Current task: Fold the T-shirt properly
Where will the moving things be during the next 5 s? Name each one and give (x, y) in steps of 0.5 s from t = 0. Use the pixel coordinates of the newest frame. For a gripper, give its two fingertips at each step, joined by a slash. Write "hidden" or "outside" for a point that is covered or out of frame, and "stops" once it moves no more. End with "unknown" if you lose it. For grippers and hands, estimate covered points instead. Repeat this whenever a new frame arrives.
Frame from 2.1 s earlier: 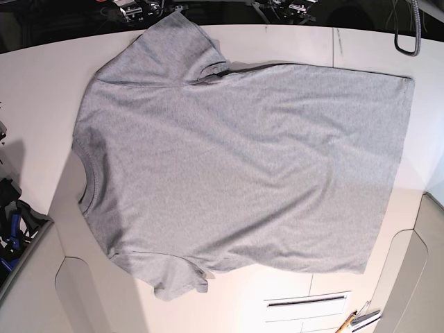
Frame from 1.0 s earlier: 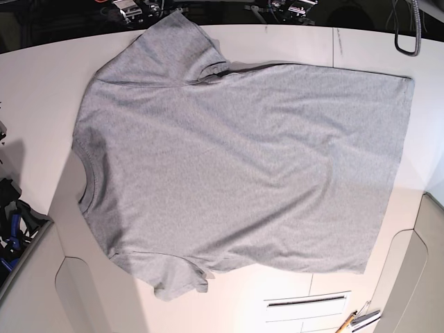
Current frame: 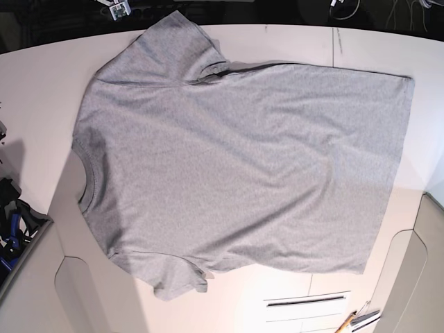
grey T-shirt: (228, 161) (228, 161) (228, 161) (228, 161) (228, 161) (228, 161) (229, 161) (229, 161) (229, 161) (229, 161) (236, 148)
robot's left gripper: outside (354, 0)/outside (377, 26)/(377, 25) (378, 38)/(372, 35) (374, 46)/(365, 42) (374, 50)/(365, 46) (403, 82)/(388, 77) (427, 89)/(413, 92) (408, 86)/(397, 91) (396, 87)/(395, 87) (413, 72)/(413, 73)
robot's right gripper: (129, 1)/(129, 1) (76, 50)/(76, 50) (65, 78)/(65, 78) (79, 74)/(66, 68) (89, 81)/(78, 74) (118, 83)/(107, 77) (114, 77)/(113, 76) (114, 77)/(113, 76) (114, 77)/(113, 76) (114, 77)/(113, 76) (109, 66)/(109, 66)

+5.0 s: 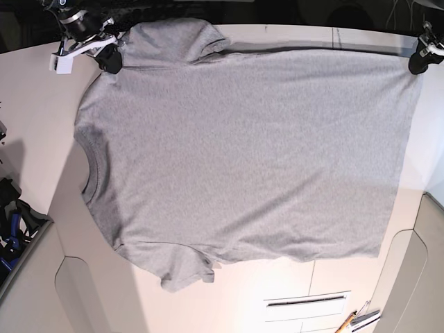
grey T-shirt: (236, 148) (243, 136) (243, 150) (241, 163) (241, 164) (241, 164) (241, 164) (242, 164) (244, 167) stops
robot's left gripper: (413, 72)/(413, 73) (434, 51)/(434, 51) (423, 107)/(422, 107) (417, 119)/(416, 119) (423, 119)/(416, 120) (424, 119)/(414, 120) (424, 120)/(414, 120) (424, 120)/(414, 121) (424, 121)/(414, 121) (423, 120)/(414, 121) (421, 136)/(415, 136)
robot's right gripper: (109, 66)/(109, 66) (104, 47)/(103, 47) (92, 105)/(91, 105) (97, 131)/(96, 131) (111, 138)/(106, 137) (116, 131)/(97, 133) (142, 67)/(126, 66) (169, 62)/(168, 62) (168, 143)/(167, 144) (182, 182)/(167, 187) (138, 185)/(138, 185)

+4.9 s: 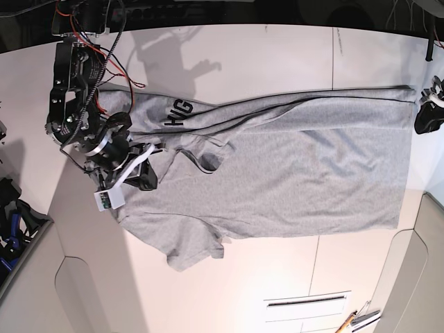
grey T-shirt: (244, 169) (244, 167) (242, 159) (241, 140) (245, 119) stops
robot's left gripper: (423, 131)/(413, 131) (391, 118)/(390, 118) (386, 97)/(385, 97) (385, 74)/(384, 73) (391, 48)/(390, 48) (418, 82)/(409, 81) (419, 89)/(408, 87) (419, 91)/(408, 90) outside/(435, 158) (413, 173)/(400, 179) (396, 181)/(388, 186)
robot's right gripper: (148, 186)/(148, 186) (114, 140)/(114, 140) (99, 103)/(99, 103) (95, 79)/(95, 79) (92, 75)/(92, 75) (95, 119)/(75, 125) (100, 190)/(82, 190) (141, 178)/(129, 178) (134, 176)/(132, 176) stops

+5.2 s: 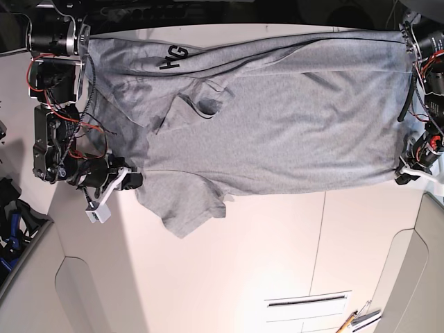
grey T-shirt: (246, 119) (247, 108) (248, 98) (244, 92) (243, 91) (243, 91) (245, 90) (247, 88) stops
robot's left gripper: (396, 185)/(394, 186) (416, 176)/(415, 176) (420, 141)/(419, 141) (415, 123)/(413, 123) (422, 127)/(414, 128) (422, 128)/(414, 129) (422, 128)/(414, 129) (422, 128)/(414, 130) (422, 129)/(414, 130) outside/(439, 132) (421, 85)/(411, 91)
robot's right gripper: (134, 178)/(132, 178) (119, 186)/(117, 187) (120, 123)/(118, 124) (118, 114)/(116, 115) (118, 146)/(106, 151) (137, 179)/(119, 182) (161, 161)/(160, 161) (176, 141)/(175, 142) (199, 82)/(197, 82) (199, 90)/(181, 101) (187, 97)/(169, 107)

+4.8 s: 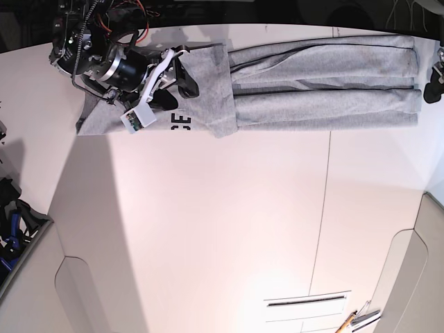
grey T-shirt: (250, 86) (250, 86) (250, 86) (248, 87) (240, 88) (226, 89) (213, 88) (206, 88) (204, 87) stops
robot's left gripper: (437, 97)/(426, 101) (418, 84)/(408, 90) (409, 88)/(398, 93) (397, 92)/(394, 92) (396, 116)/(395, 116) (365, 119)/(364, 118) (301, 106)/(300, 106) (269, 101)/(268, 100) (266, 105)/(265, 104) (251, 96)/(250, 95) (245, 102)/(244, 101)
robot's right gripper: (188, 97)/(170, 107) (187, 97)/(169, 107) (187, 99)/(169, 108) (187, 99)/(169, 108) (158, 111)/(139, 118) (73, 120)/(54, 121) (61, 120)/(43, 120) stops

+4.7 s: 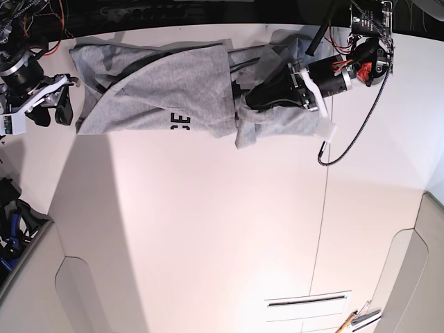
grey T-shirt: (203, 86) (201, 84) (200, 83) (200, 83) (200, 83) (202, 83) (208, 86) (229, 85) (250, 83) (266, 82) (267, 83)
robot's left gripper: (251, 101)/(250, 100) (237, 97)/(232, 91) (226, 111)/(220, 104) (240, 122)/(234, 114) (240, 122)/(234, 115) (248, 126)/(241, 119) (312, 126)/(305, 123) (324, 98)/(324, 97) stops
robot's right gripper: (62, 121)/(44, 121) (62, 121)/(44, 122) (62, 121)/(44, 121) (73, 105)/(52, 103) (94, 107)/(80, 101) (100, 101)/(92, 98) (100, 116)/(99, 116) (150, 129)/(149, 129) (259, 105)/(258, 106) (284, 104)/(282, 106) (299, 105)/(297, 107)

